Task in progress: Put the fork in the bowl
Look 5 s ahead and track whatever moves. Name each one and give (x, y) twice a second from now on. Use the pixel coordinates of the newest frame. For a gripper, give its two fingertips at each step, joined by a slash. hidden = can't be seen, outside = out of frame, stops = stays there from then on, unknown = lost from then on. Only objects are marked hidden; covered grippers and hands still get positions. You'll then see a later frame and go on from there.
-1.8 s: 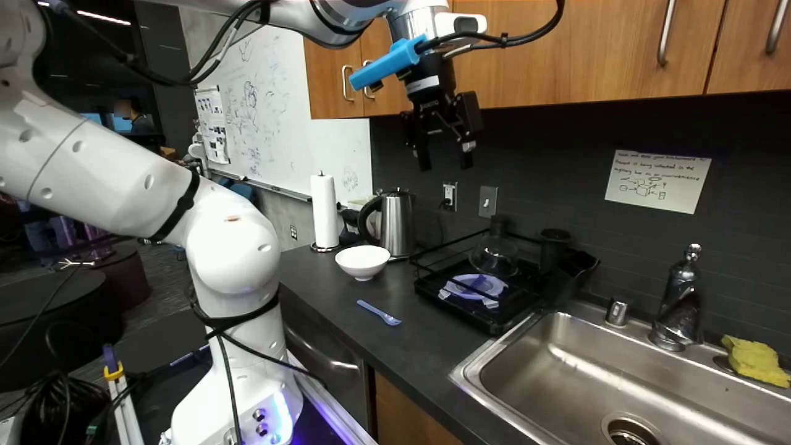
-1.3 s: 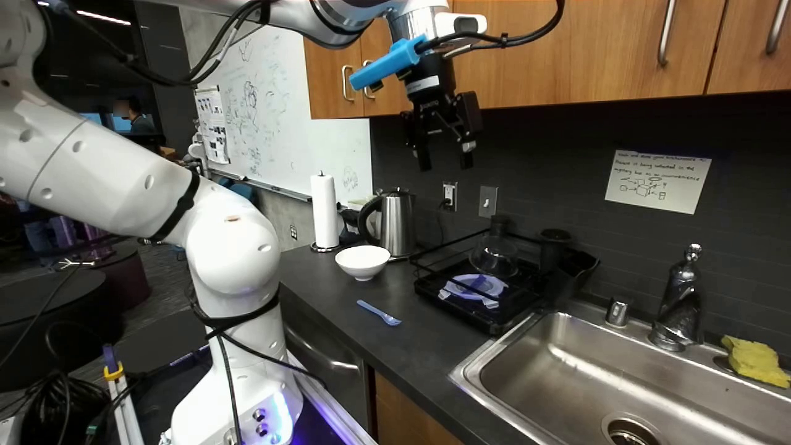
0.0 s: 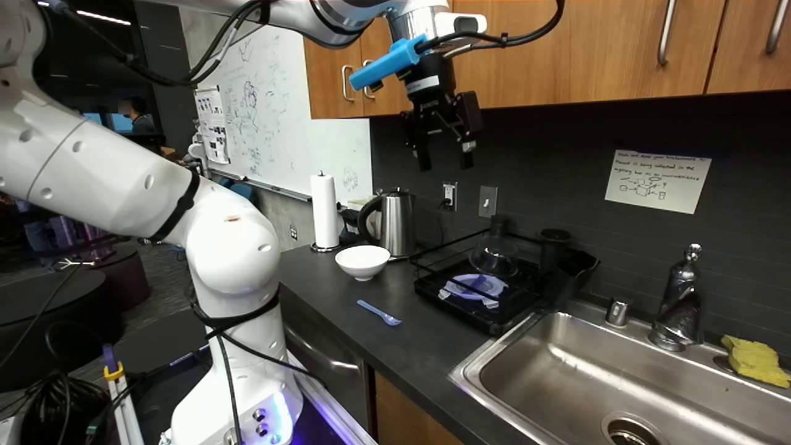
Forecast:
gripper: (467, 168)/(428, 171) (467, 168)/(428, 171) (458, 174)/(420, 175) (425, 201)/(390, 195) (402, 222)/(369, 215) (381, 222)/(353, 217) (371, 234)/(343, 230) (375, 238)/(336, 237) (375, 238)/(336, 237) (372, 234)/(331, 236) (373, 231)/(335, 235)

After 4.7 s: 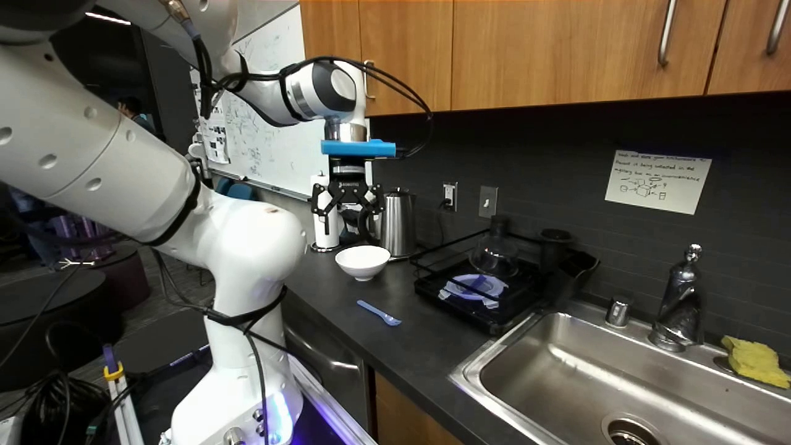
gripper: (371, 233)/(330, 235) (374, 229)/(338, 234) (378, 217)/(346, 227) (375, 225)/(346, 234) (376, 239)/(349, 246) (386, 264)/(358, 268) (373, 284)/(343, 286) (368, 277)/(337, 279) (377, 271)/(345, 273) (380, 292)/(347, 290) (380, 294)/(347, 291)

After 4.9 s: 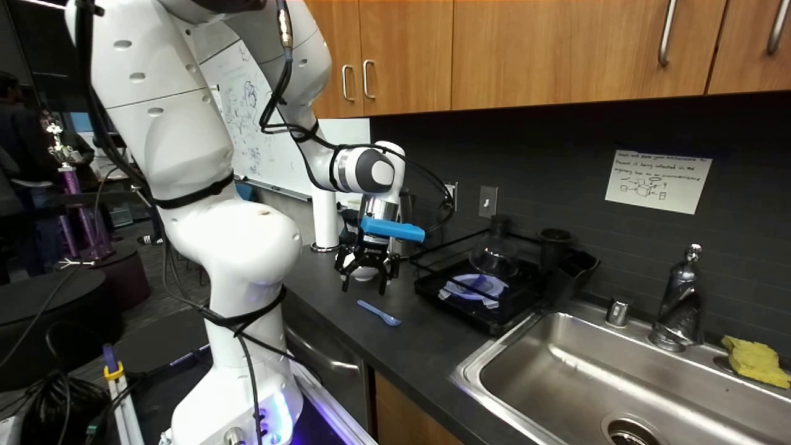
gripper: (380, 294)/(346, 291) (378, 296)/(349, 295) (370, 302)/(346, 302) (369, 302)/(346, 302) (362, 305)/(339, 305) (374, 302)/(349, 306) (379, 302)/(353, 306) (376, 306)/(352, 311) (375, 306)/(353, 312) (377, 313)/(355, 319) (380, 309)/(358, 316)

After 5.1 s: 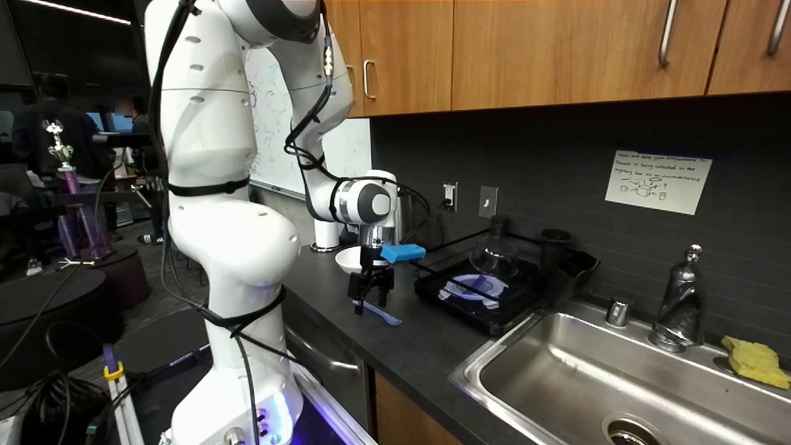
gripper: (381, 306)/(360, 314) (384, 307)/(362, 313) (393, 315)/(370, 319) (391, 315)/(368, 319) (381, 312)/(359, 315) (383, 306)/(360, 310) (390, 303)/(367, 307) (390, 308)/(367, 310) (384, 307)/(359, 310) (383, 304)/(365, 309) (378, 304)/(374, 305)

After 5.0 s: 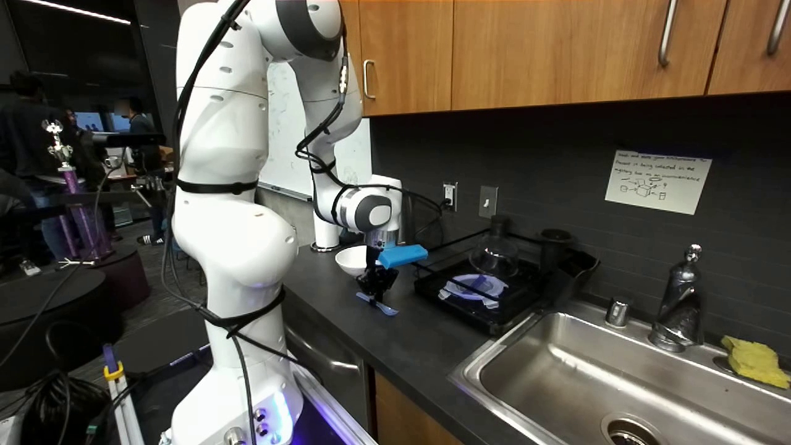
blue plastic fork: (377, 304) (376, 304) (362, 297) (350, 290) (352, 277) (351, 264) (353, 264) stops
gripper: (378, 304)/(374, 305) (376, 303)/(372, 305) (358, 302)/(354, 303) (350, 290)/(346, 290) (353, 280)/(349, 280) (352, 262)/(348, 262) (353, 258)/(349, 258) (354, 263)/(351, 262) (362, 264)/(359, 264) stops

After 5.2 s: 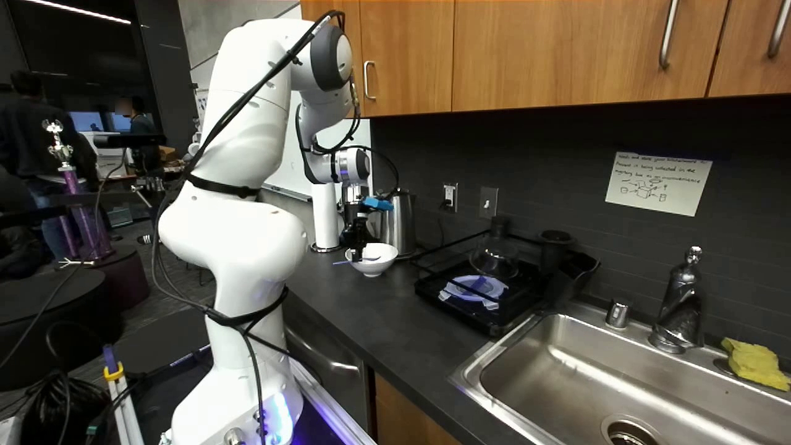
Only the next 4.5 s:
gripper: (359, 260)/(357, 261) (348, 254)/(346, 254) (354, 247)/(352, 248) (368, 245)/(366, 246) (370, 247)/(369, 248) (371, 247)/(368, 250) (371, 247)/(368, 250) (372, 247)/(365, 251) (371, 248)/(361, 254) (370, 250)/(359, 255)

